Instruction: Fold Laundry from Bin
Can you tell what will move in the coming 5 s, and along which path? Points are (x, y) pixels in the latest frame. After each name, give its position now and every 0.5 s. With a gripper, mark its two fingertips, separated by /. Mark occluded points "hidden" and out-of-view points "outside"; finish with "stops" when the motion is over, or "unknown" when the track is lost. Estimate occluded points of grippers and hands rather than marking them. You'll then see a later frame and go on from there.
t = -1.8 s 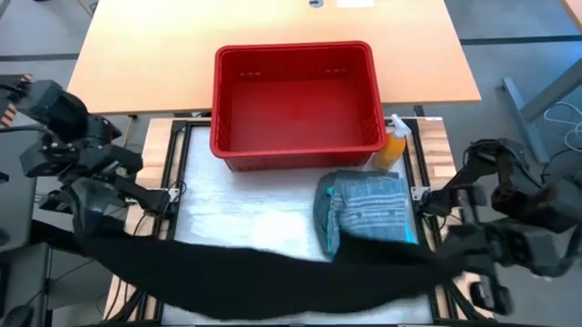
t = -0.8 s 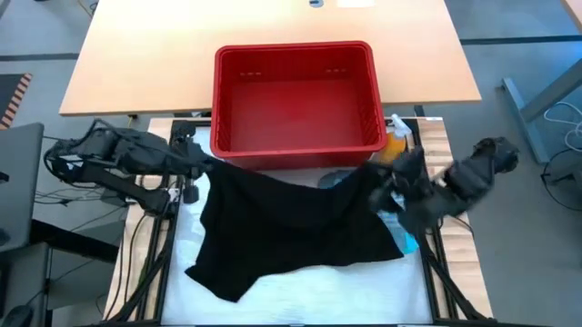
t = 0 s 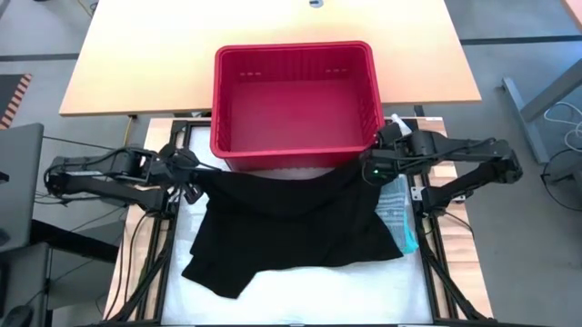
robot's left gripper: (203, 172)/(203, 172) (196, 171)/(196, 171) (193, 171)/(194, 172) (187, 168)/(191, 173) (217, 187)/(216, 195) (225, 198)/(224, 206) (215, 234)/(212, 241) (209, 259)/(204, 265) (217, 265)/(212, 271) (225, 273)/(222, 278) (219, 284)/(219, 284)
robot's right gripper: (382, 144)/(382, 144) (382, 149)/(383, 149) (383, 150)/(385, 149) (382, 153)/(394, 147) (380, 133)/(391, 128) (376, 147)/(386, 142) (348, 172)/(354, 162) (348, 255)/(349, 241) (378, 286)/(377, 271) (408, 287)/(415, 278) (400, 260)/(408, 253)

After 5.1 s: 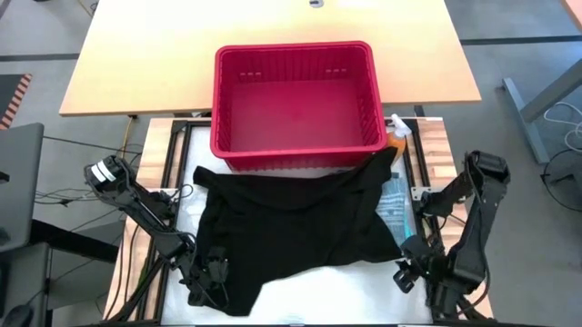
black t-shirt: (286, 229) (286, 229) (292, 241) (292, 247) (286, 247) (283, 247) (283, 249) (281, 253) stops
robot's left gripper: (219, 285)/(219, 285) (221, 284)/(221, 284) (211, 297)/(211, 297) (202, 313)/(202, 313) (209, 307)/(209, 307) (215, 302)/(215, 302) (215, 302)/(215, 302) (194, 318)/(194, 318) (205, 325)/outside (197, 309)/(191, 320) (202, 308)/(196, 319)
robot's right gripper: (396, 261)/(403, 253) (393, 256)/(395, 254) (402, 287)/(402, 287) (409, 314)/(409, 313) (375, 292)/(375, 291) (347, 253)/(347, 252) (341, 270)/(341, 270) (370, 303)/(370, 302) (368, 296)/(368, 295) stops

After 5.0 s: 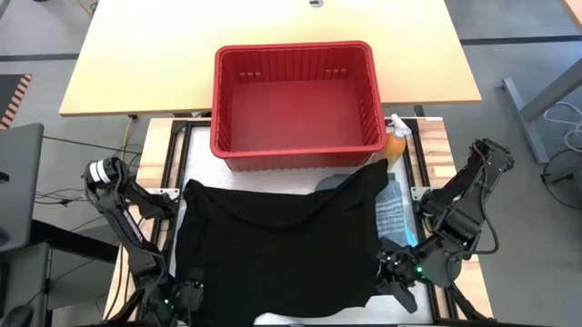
black t-shirt: (280, 253) (280, 253) (279, 253) (280, 240) (281, 224) (282, 211) stops
robot's left gripper: (202, 308)/(196, 319) (209, 311)/(204, 321) (205, 317)/(205, 317) (206, 258)/(206, 258) (202, 221)/(202, 221) (199, 206)/(199, 206) (201, 202)/(203, 205) (205, 198)/(208, 204) (220, 214)/(222, 222) (228, 231)/(229, 238) (229, 241)/(230, 249)
robot's right gripper: (367, 294)/(367, 294) (367, 293)/(367, 292) (370, 292)/(370, 291) (366, 223)/(366, 223) (382, 192)/(382, 192) (386, 169)/(386, 169) (381, 177)/(385, 176) (378, 175)/(390, 169) (374, 200)/(384, 195) (372, 219)/(382, 215) (369, 212)/(377, 209)

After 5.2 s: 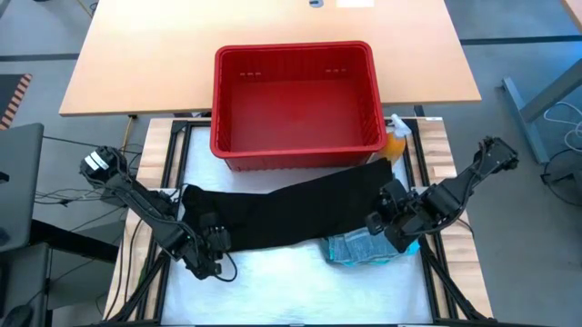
robot's left gripper: (229, 241)/(230, 248) (228, 240)/(229, 248) (226, 241)/(227, 248) (219, 238)/(220, 245) (210, 235)/(212, 242) (207, 237)/(209, 244) (207, 237)/(209, 244) (207, 237)/(209, 244) (213, 242)/(213, 252) (223, 229)/(223, 241) (258, 221)/(259, 233)
robot's right gripper: (371, 210)/(376, 208) (377, 205)/(377, 205) (388, 195)/(388, 195) (385, 197)/(385, 197) (383, 181)/(383, 181) (408, 219)/(408, 219) (417, 221)/(417, 220) (406, 213)/(414, 206) (397, 211)/(408, 208) (392, 220)/(404, 217) (385, 212)/(393, 210)

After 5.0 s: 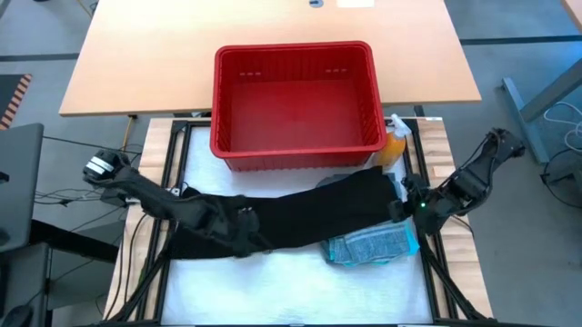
black t-shirt: (287, 219) (291, 223) (284, 229) (264, 231) (251, 235) (243, 239) (242, 241) (242, 241) (242, 241) (238, 240) (233, 238)
robot's left gripper: (258, 221)/(259, 233) (301, 229)/(303, 239) (303, 229)/(302, 240) (223, 174)/(226, 186) (195, 159)/(197, 169) (203, 160)/(207, 172) (222, 201)/(222, 212) (255, 244)/(248, 255) (253, 241)/(246, 250) (214, 230)/(214, 230) (204, 213)/(200, 218)
robot's right gripper: (385, 212)/(393, 210) (384, 207)/(385, 207) (358, 206)/(358, 206) (277, 195)/(277, 194) (207, 243)/(207, 242) (216, 229)/(218, 225) (280, 222)/(283, 214) (297, 250)/(300, 241) (309, 263)/(311, 254) (302, 252)/(305, 243) (302, 253)/(305, 244)

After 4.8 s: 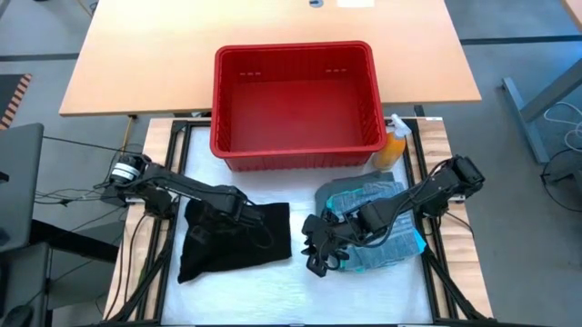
black t-shirt: (233, 238) (233, 238) (233, 238) (233, 238) (233, 238) (233, 238) (231, 237) (231, 237) (231, 237) (231, 237) (248, 235)
robot's left gripper: (206, 218)/(205, 220) (203, 214)/(198, 222) (198, 206)/(196, 216) (208, 207)/(209, 217) (220, 244)/(218, 252) (219, 237)/(219, 238) (186, 205)/(186, 205) (217, 209)/(217, 209) (224, 214)/(227, 221) (223, 213)/(227, 222) (217, 217)/(220, 225)
robot's right gripper: (301, 252)/(305, 244) (302, 253)/(305, 244) (305, 254)/(308, 246) (305, 254)/(308, 245) (304, 251)/(307, 241) (304, 249)/(306, 240) (303, 247)/(305, 238) (289, 236)/(296, 232) (279, 234)/(290, 230) (281, 235)/(293, 233) (290, 229)/(291, 228)

